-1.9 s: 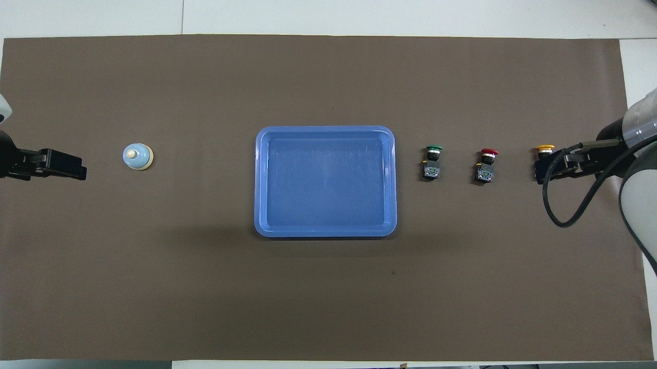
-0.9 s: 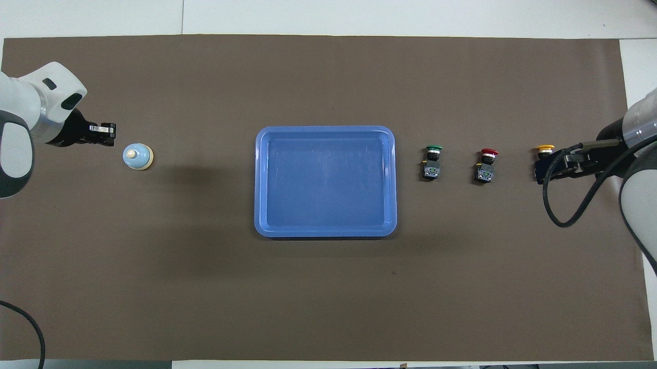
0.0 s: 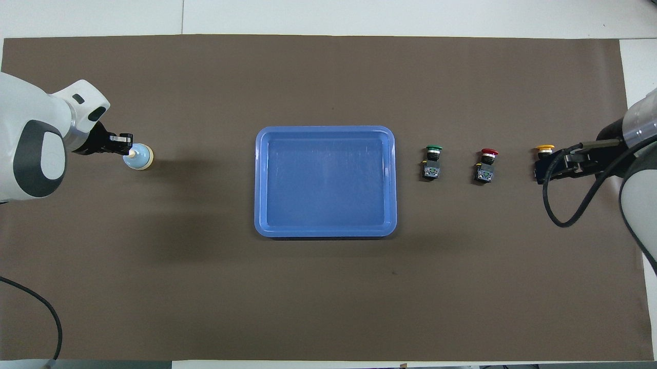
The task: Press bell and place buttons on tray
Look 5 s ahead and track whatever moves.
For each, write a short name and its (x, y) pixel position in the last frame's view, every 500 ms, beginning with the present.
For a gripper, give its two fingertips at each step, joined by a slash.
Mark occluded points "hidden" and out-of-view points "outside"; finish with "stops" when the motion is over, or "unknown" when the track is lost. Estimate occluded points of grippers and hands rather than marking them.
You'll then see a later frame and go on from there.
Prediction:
robot's left gripper: (124, 148)/(123, 148) (129, 151)/(129, 151) (104, 145)/(93, 146) (67, 166)/(13, 168) (74, 172)/(21, 173) stops
robot's right gripper: (596, 173)/(542, 177) (597, 173)/(542, 177) (597, 173)/(542, 177) (597, 173)/(542, 177) (597, 173)/(542, 177) (595, 174)/(540, 179) (553, 170)/(502, 173) (478, 169)/(436, 167) (458, 171)/(422, 166) (451, 172)/(417, 168) (438, 172)/(423, 170)

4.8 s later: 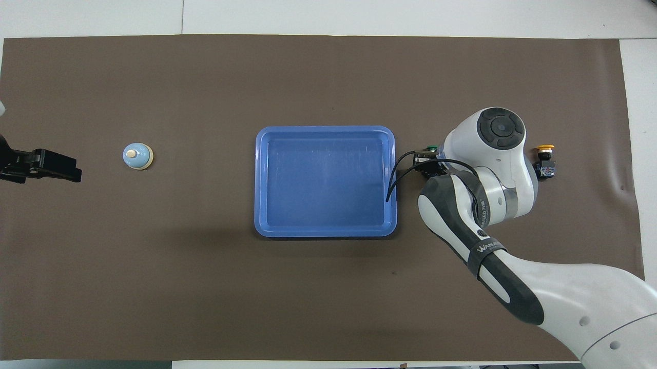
green push button: (432, 163) (434, 155) hidden hidden hidden hidden (372, 184) stops
robot's right gripper: (440, 172)/(424, 169) (439, 165)/(423, 163) (406, 166)/(388, 165) (380, 183)/(364, 182) (381, 192)/(366, 191) (384, 195)/(356, 192) (432, 176)/(391, 169) (508, 157)/(466, 152) (505, 160)/(469, 155) (495, 166)/(467, 161) (487, 164)/(472, 162)

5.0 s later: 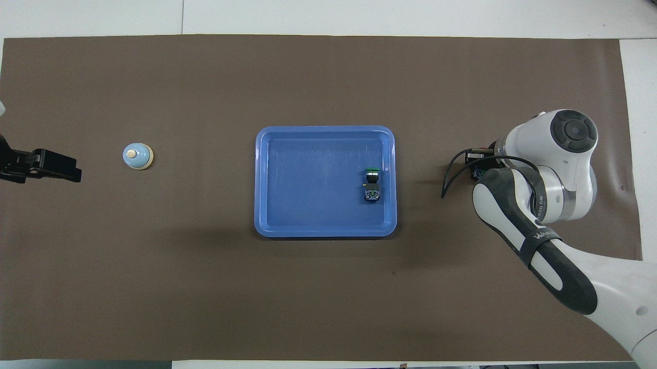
red push button: (487, 166) hidden hidden hidden hidden hidden (330, 184) stops
robot's right gripper: (487, 164)/(472, 162) (469, 149)/(452, 148) (384, 166)/(367, 165) (334, 182)/(319, 180) (335, 183)/(320, 181) (342, 184)/(316, 180) (399, 164)/(360, 155) (517, 139)/(474, 137) (573, 146)/(535, 148) (568, 153)/(532, 156) (559, 156)/(528, 159)

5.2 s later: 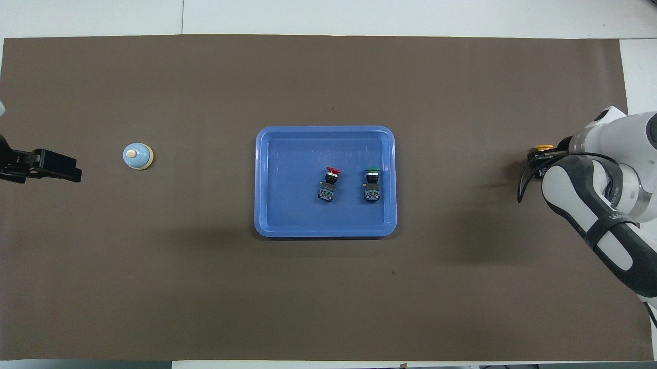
yellow push button: (544, 162) (540, 161) hidden hidden hidden hidden hidden hidden (291, 199) stops
robot's right gripper: (552, 157)/(531, 159) (540, 155)/(525, 156) (475, 146)/(459, 145) (370, 170)/(353, 169) (315, 186)/(299, 183) (308, 188)/(292, 185) (301, 195)/(286, 193) (310, 196)/(281, 190) (362, 163)/(324, 149) (472, 137)/(427, 134) (564, 135)/(516, 139)

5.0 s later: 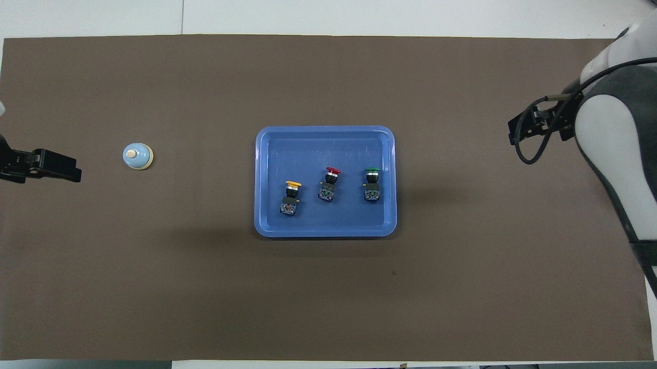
robot's left gripper: (72, 174)/(18, 176) (72, 174)/(18, 176) (73, 173)/(20, 175) (73, 163)/(54, 163) (103, 142)/(103, 142) (119, 140)/(119, 140) (125, 144)/(124, 144) (124, 142)/(124, 142) (90, 132)/(74, 133) (53, 159)/outside (55, 173)/outside
robot's right gripper: (560, 134)/(512, 138) (640, 170)/(580, 174) (641, 175)/(581, 180) stops

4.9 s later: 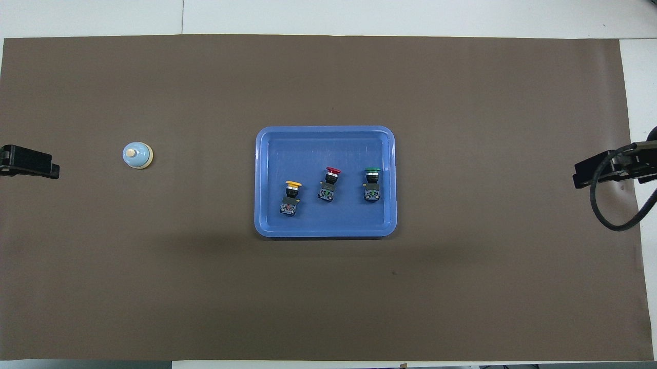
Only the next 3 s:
robot's left gripper: (54, 172)/outside (58, 173)/(2, 176) (62, 175)/(6, 178) (62, 176)/(6, 178) (64, 176)/(8, 178) stops

